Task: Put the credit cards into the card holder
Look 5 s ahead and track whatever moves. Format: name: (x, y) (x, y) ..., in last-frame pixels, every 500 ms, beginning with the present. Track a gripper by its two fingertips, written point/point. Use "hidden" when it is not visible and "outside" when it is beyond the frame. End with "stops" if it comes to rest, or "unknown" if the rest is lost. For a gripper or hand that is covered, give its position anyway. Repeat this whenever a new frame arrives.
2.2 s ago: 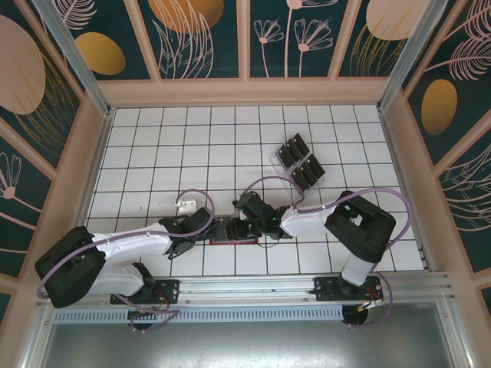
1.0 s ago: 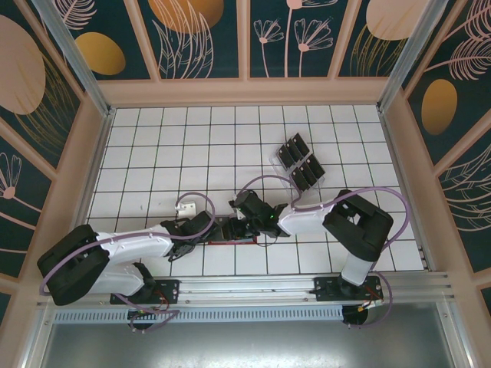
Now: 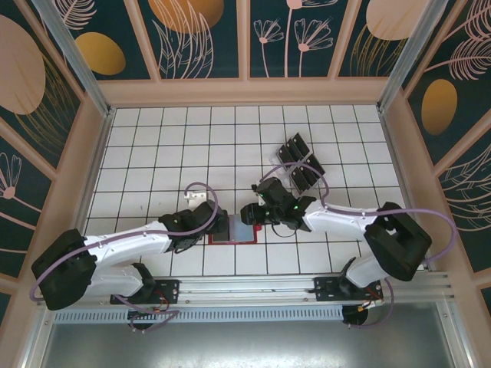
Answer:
robot's left gripper: (194, 217)/(221, 215) (194, 220)/(221, 218) (194, 223)/(220, 222) (200, 228)/(225, 228) (206, 230)/(231, 231) (209, 228)/(235, 230) stops
robot's right gripper: (243, 216)/(252, 215) (240, 220)/(250, 219) (236, 221)/(245, 219) (232, 220)/(241, 219) (232, 219)/(240, 219) (231, 219)/(240, 219) (237, 217)/(246, 218) stops

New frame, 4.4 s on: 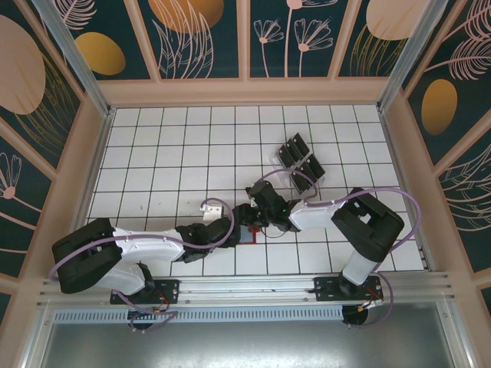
robot's right gripper: (233, 217)/(242, 219) (235, 216)/(244, 217) (234, 219)/(243, 221) (239, 217)/(248, 220) (244, 221)/(253, 223) (242, 220)/(251, 223) (239, 221)/(248, 223) (238, 222)/(245, 224) stops

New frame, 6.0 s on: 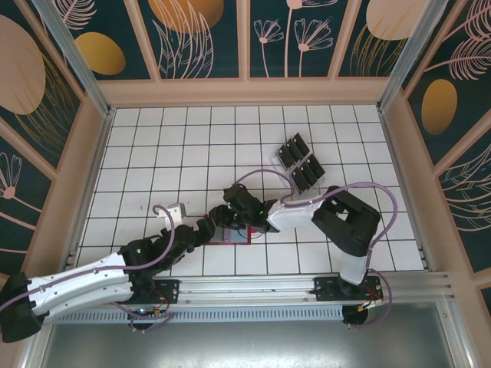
red card holder: (227, 230) (228, 230) (232, 230) (238, 229) (243, 229) stops
black credit card: (215, 229) (216, 229) (220, 229) (226, 229) (231, 228) stops
robot's left gripper: (184, 225)/(209, 220) (185, 228)/(210, 223) (188, 230)/(214, 226) (197, 225)/(224, 224) (203, 225)/(230, 226) (201, 227)/(227, 228) (202, 219)/(229, 219) stops
robot's right gripper: (211, 219)/(220, 220) (212, 220)/(221, 221) (223, 227)/(232, 228) (236, 223)/(245, 225) (251, 196)/(260, 198) (284, 177)/(294, 179) (295, 174)/(306, 174) (295, 177)/(305, 177) (295, 176)/(302, 176) (296, 176)/(298, 176) (296, 171)/(296, 171)

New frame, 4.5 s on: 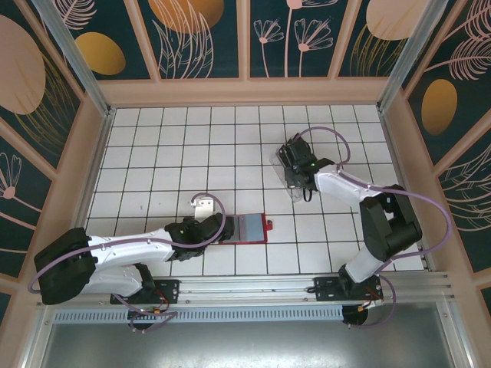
black credit card: (298, 179) hidden (273, 170) (248, 217) (250, 223) (255, 225) (254, 225) (252, 222) (248, 221) (245, 223) (244, 224)
robot's left gripper: (200, 219)/(227, 219) (200, 219)/(227, 219) (198, 223)/(225, 224) (195, 223)/(222, 223) (196, 224)/(223, 225) (203, 222)/(230, 225) (199, 226)/(226, 227) stops
robot's right gripper: (296, 176)/(298, 176) (296, 171)/(296, 171) (275, 167)/(275, 167) (251, 213)/(251, 213) (254, 220)/(254, 220) (258, 222)/(258, 222) (258, 222)/(258, 222) (256, 219)/(257, 219) (252, 218)/(252, 218) (249, 219)/(249, 219) (248, 220)/(248, 220)

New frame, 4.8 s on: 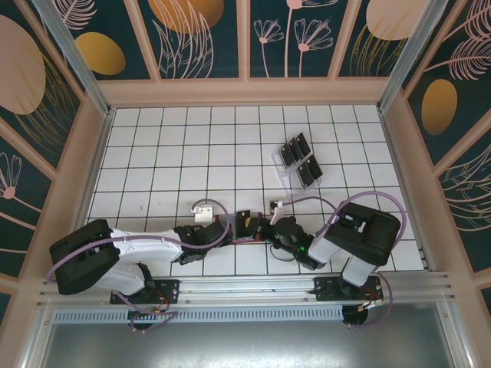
robot's left gripper: (197, 229)/(224, 227) (197, 229)/(224, 228) (197, 229)/(223, 228) (197, 229)/(223, 228) (197, 229)/(223, 228) (197, 229)/(223, 228) (197, 229)/(223, 228) (197, 229)/(223, 228) (197, 229)/(223, 228) (193, 229)/(220, 227) (182, 229)/(209, 225)
robot's right gripper: (248, 220)/(248, 220) (248, 221)/(249, 221) (247, 222)/(247, 223) (247, 222)/(247, 222) (249, 220)/(249, 220) (247, 221)/(247, 221) (247, 221)/(247, 221) (247, 223)/(247, 223) (243, 223)/(243, 223) (238, 218)/(244, 220) (237, 217)/(246, 218)

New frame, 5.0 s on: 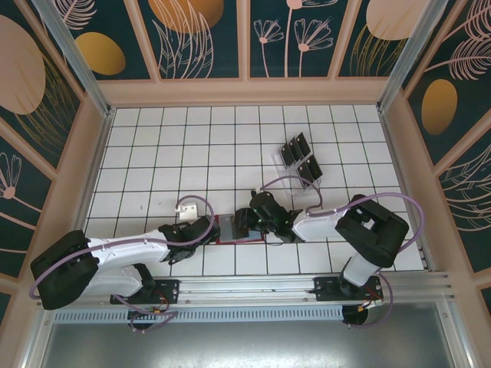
robot's right gripper: (237, 217)/(245, 218) (239, 219)/(244, 219) (230, 221)/(236, 222) (235, 224)/(245, 224) (245, 223)/(254, 223) (246, 223)/(253, 223) (245, 227)/(248, 227) (241, 228)/(241, 228) (237, 229)/(239, 229) (239, 228)/(244, 228) (240, 229)/(245, 229)

